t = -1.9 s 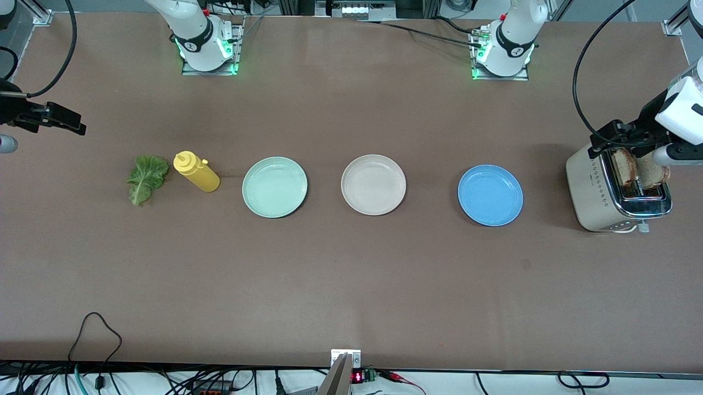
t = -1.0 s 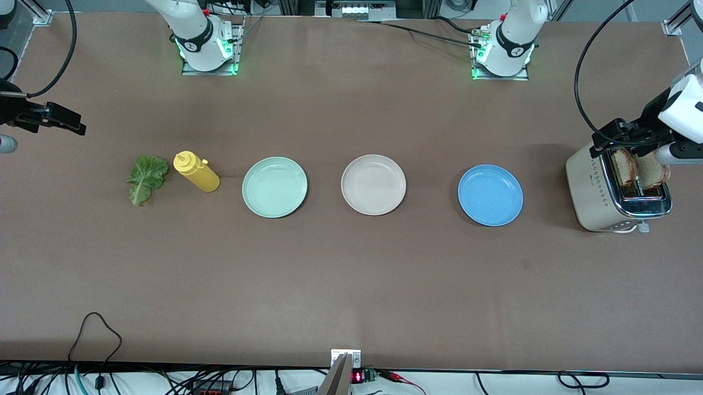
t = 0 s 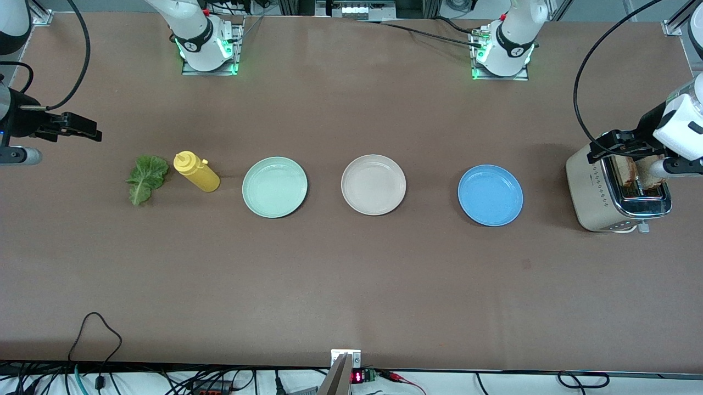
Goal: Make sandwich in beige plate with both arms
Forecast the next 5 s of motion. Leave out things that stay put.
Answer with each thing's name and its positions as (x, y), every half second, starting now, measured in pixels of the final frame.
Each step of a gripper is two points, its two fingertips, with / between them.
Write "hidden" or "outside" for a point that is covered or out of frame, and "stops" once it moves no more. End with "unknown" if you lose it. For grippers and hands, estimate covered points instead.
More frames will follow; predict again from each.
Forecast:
robot's left gripper: (590, 159)/(631, 157) (608, 160)/(645, 156) (606, 166)/(640, 160) (622, 170)/(657, 167) (623, 169)/(658, 167) (622, 169)/(657, 168) (614, 173)/(648, 174) (609, 170)/(639, 171) (618, 170)/(631, 171) (625, 169)/(628, 170) (657, 159)/(660, 159)
robot's right gripper: (58, 138)/(98, 137) (68, 149)/(103, 132) (96, 171)/(120, 141) (101, 171)/(122, 141) (95, 168)/(120, 141) (93, 154)/(127, 137) (84, 142)/(122, 133) (71, 140)/(110, 132) stops

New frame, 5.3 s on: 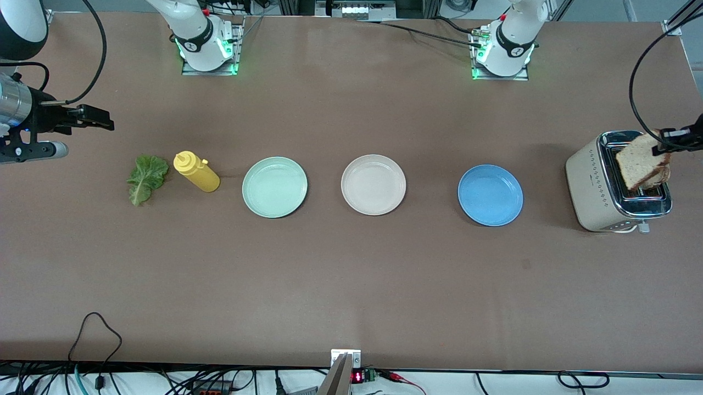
slice of bread: (641, 161) (570, 153) (487, 151) (436, 167) (407, 182) (391, 190) (383, 193) (380, 185) (376, 177) (376, 177) (374, 182)
robot's left gripper: (655, 153)/(658, 153) (578, 147)/(581, 148) (494, 143)/(495, 145) (450, 165)/(451, 165) (417, 180)/(418, 180) (404, 191)/(404, 192) (397, 190)/(397, 191) (394, 184)/(394, 185) (387, 173)/(388, 174) (388, 173)/(388, 174) (385, 181)/(385, 182)

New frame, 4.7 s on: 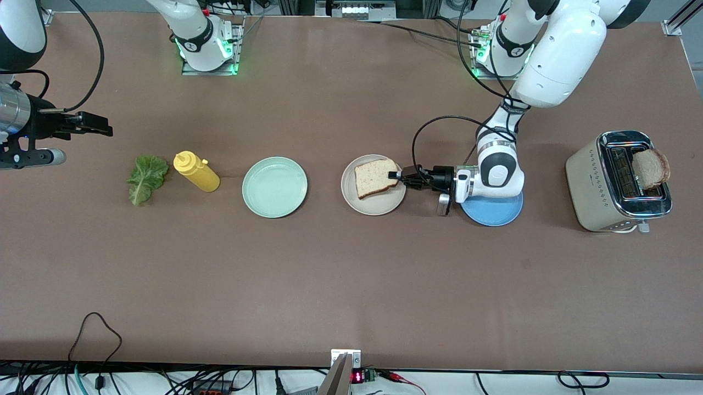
robot's left gripper: (388, 176)/(388, 177) (385, 181)/(385, 182) (385, 181)/(385, 183) (387, 179)/(388, 188) (382, 167)/(383, 177) (383, 158)/(385, 169) (410, 172)/(415, 182) (431, 167)/(441, 181) (506, 163)/(525, 179) (554, 177)/(582, 186) (572, 194)/(607, 196)
robot's right gripper: (71, 136)/(109, 132) (71, 136)/(109, 132) (71, 136)/(109, 132) (70, 136)/(109, 133) (70, 136)/(109, 133) (70, 136)/(109, 133) (70, 136)/(109, 133) (75, 143)/(113, 139) (90, 151)/(121, 136) (120, 164)/(140, 136) (139, 175)/(149, 141)

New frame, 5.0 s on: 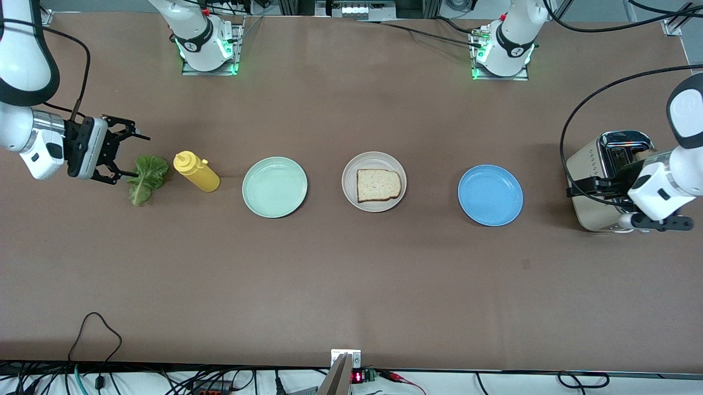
robot's left gripper: (570, 193)/(604, 196) (582, 202)/(622, 203) (594, 198)/(635, 196) (604, 177)/(644, 174) (595, 174)/(638, 169) (606, 174)/(649, 168) (606, 168)/(648, 162) (611, 166)/(654, 160) stops
robot's right gripper: (138, 174)/(148, 141) (158, 174)/(164, 141) (167, 176)/(172, 145) (177, 180)/(181, 151) (184, 178)/(188, 150) (188, 180)/(193, 153) (197, 183)/(202, 156) (201, 184)/(207, 158) (207, 182)/(211, 162) (209, 181)/(212, 165) (205, 185)/(208, 170)

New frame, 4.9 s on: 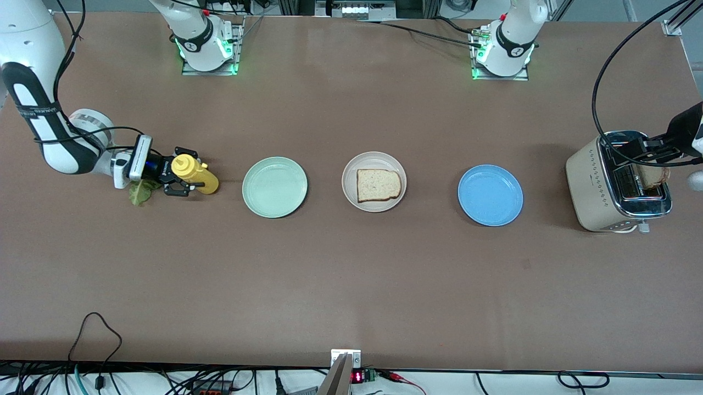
yellow mustard bottle: (196, 174) (196, 175) (210, 176) (226, 171) (236, 163) (244, 155) (260, 153) (282, 157) (303, 160) (313, 162) (319, 161)
robot's left gripper: (611, 166)/(654, 160) (611, 166)/(654, 160) (610, 165)/(653, 160) (611, 166)/(654, 160) (611, 167)/(655, 161) (613, 167)/(656, 162) (615, 167)/(659, 162) (618, 168)/(662, 161) (621, 168)/(664, 161) (622, 168)/(665, 161) (629, 168)/(669, 161)
robot's right gripper: (206, 184)/(210, 169) (207, 186)/(210, 169) (223, 193)/(229, 175) (229, 184)/(235, 167) (240, 172)/(247, 156) (242, 165)/(252, 152) (255, 159)/(267, 147) (280, 161)/(290, 149) (297, 174)/(306, 163) (305, 172)/(313, 161) (311, 172)/(319, 161)

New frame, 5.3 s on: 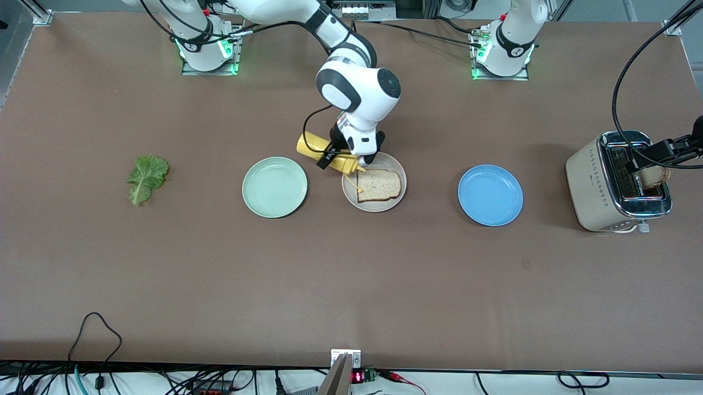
yellow mustard bottle: (330, 154) (325, 162) (326, 163) (327, 165) (323, 170) (264, 182) (236, 183) (210, 184) (198, 172) (193, 163) (193, 159)
robot's left gripper: (628, 168)/(668, 161) (619, 168)/(662, 162) (620, 168)/(664, 162) (621, 168)/(664, 162) (621, 168)/(665, 162) (619, 168)/(662, 162) (619, 168)/(663, 162) (613, 167)/(658, 162) stops
robot's right gripper: (319, 165)/(326, 154) (315, 174)/(322, 163) (316, 175)/(323, 165) (317, 176)/(325, 166) (313, 180)/(323, 170) (256, 191)/(271, 181) (199, 189)/(216, 178) (198, 195)/(213, 184) (189, 180)/(203, 168) (191, 169)/(202, 155) (195, 170)/(201, 152)

